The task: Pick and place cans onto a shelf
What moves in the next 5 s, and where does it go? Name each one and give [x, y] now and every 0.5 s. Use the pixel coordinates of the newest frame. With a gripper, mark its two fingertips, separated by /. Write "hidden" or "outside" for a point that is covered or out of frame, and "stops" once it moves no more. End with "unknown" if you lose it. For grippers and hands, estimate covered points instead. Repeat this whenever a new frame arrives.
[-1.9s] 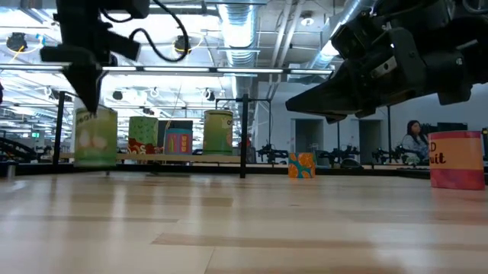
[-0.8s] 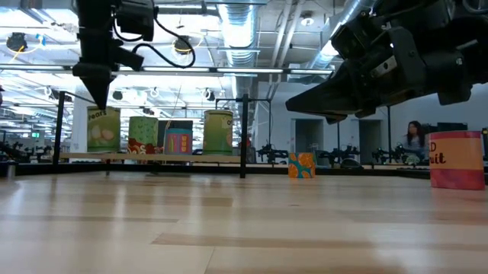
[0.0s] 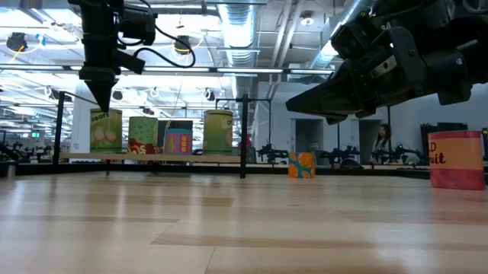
robot's left gripper: [106, 111]/[106, 111] [108, 111]/[108, 111] [108, 110]/[107, 112] [105, 108]/[104, 110] [110, 90]/[110, 91] [125, 68]/[126, 67] [158, 51]/[158, 50] [155, 53]/[155, 53] [153, 59]/[153, 59] [153, 60]/[153, 60] [152, 65]/[152, 65]
robot's right gripper: [290, 103]/[289, 104] [290, 103]/[290, 104] [290, 103]/[290, 104] [290, 103]/[290, 104] [290, 103]/[290, 104] [290, 103]/[289, 104] [304, 68]/[304, 68] [375, 39]/[374, 41] [455, 96]/[456, 98] [447, 128]/[451, 124] [439, 144]/[442, 140]

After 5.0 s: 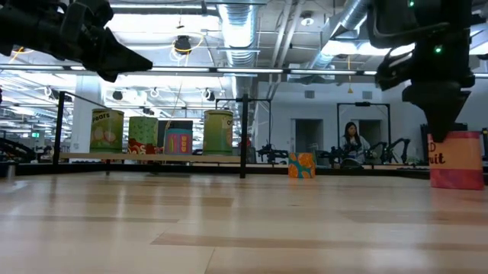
pink and orange fruit can: [455, 160] [377, 122] [263, 95] [181, 116] [171, 137] [171, 150] [166, 154] stops
robot's left gripper: [152, 65]/[152, 65] [151, 66]/[151, 66] [152, 63]/[152, 63] [152, 67]/[152, 67] [150, 73]/[150, 73] [150, 73]/[150, 73] [149, 75]/[149, 75] [146, 80]/[146, 80] [147, 101]/[147, 101] [164, 106]/[161, 104] [165, 134]/[162, 139]
robot's right gripper: [439, 144]/[442, 140] [386, 125]/[386, 126] [252, 28]/[253, 28] [171, 87]/[172, 87] [166, 114]/[166, 115] [163, 133]/[164, 133] [153, 121]/[157, 120] [179, 76]/[179, 76] [208, 89]/[208, 89] [252, 79]/[252, 79] [261, 70]/[261, 70]

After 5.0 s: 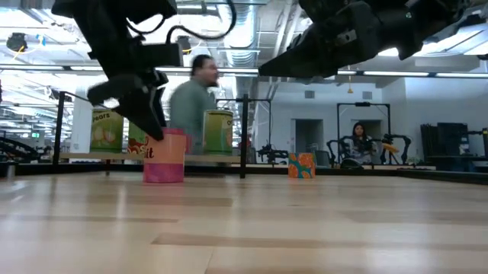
pink and orange fruit can: [164, 155] [161, 128] [159, 79] [155, 111] [155, 132] [155, 137] stops
robot's left gripper: [165, 134]/[162, 139] [163, 129]/[163, 129] [167, 65]/[167, 65] [163, 101]/[163, 101] [163, 116]/[163, 116] [164, 127]/[164, 127] [164, 127]/[164, 127] [163, 124]/[166, 124] [165, 114]/[168, 114] [181, 64]/[181, 64] [176, 60]/[176, 60]
robot's right gripper: [261, 70]/[261, 70] [260, 74]/[259, 74] [260, 73]/[260, 73] [260, 73]/[260, 73] [260, 72]/[260, 72] [260, 72]/[260, 72] [260, 72]/[260, 73] [260, 72]/[260, 73] [261, 74]/[260, 74] [277, 55]/[277, 55] [339, 81]/[339, 81]

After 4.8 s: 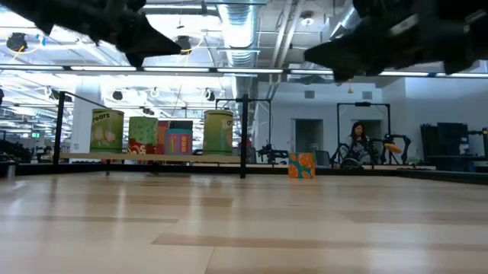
robot's left gripper: [180, 50]/[180, 50] [174, 64]/[174, 64] stops
robot's right gripper: [307, 52]/[307, 52] [443, 63]/[441, 65] outside outside outside outside outside outside outside outside [254, 44]/[254, 45]

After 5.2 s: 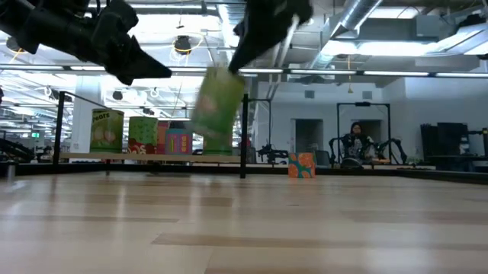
green pears can: [217, 103] [177, 143] [175, 147] [175, 149] [175, 150] [175, 150] [175, 150] [174, 146] [173, 115] [171, 84] [139, 76]
robot's left gripper: [171, 74]/[171, 74] [168, 74]/[168, 74] [166, 74]/[166, 74] [166, 75]/[166, 74] [165, 78]/[165, 78] [167, 68]/[167, 68] [169, 78]/[167, 75] [179, 110]/[175, 109] [177, 122]/[175, 123] [172, 76]/[172, 76] [138, 47]/[138, 47]
robot's right gripper: [231, 69]/[231, 69] [188, 114]/[188, 114] [182, 109]/[181, 109] [182, 102]/[180, 100] [211, 72]/[210, 72] [253, 75]/[252, 75] [272, 94]/[272, 94] [272, 95]/[272, 96] stops

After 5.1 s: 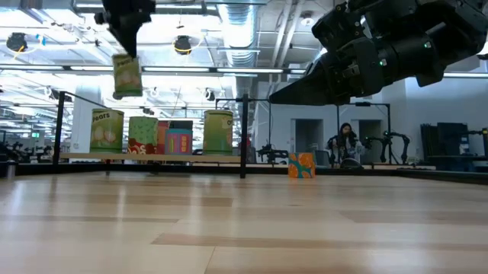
green pears can: [127, 75] [127, 104] [128, 125] [128, 134] [127, 133] [124, 132] stops
robot's left gripper: [134, 58]/[134, 58] [138, 88]/[138, 88] [132, 109]/[132, 109] [134, 119]/[134, 119] [132, 111]/[132, 111] [129, 112]/[129, 112] [125, 117]/[125, 117] [125, 117]/[125, 117] [126, 116]/[126, 116] [124, 116]/[124, 117] [131, 98]/[133, 99]

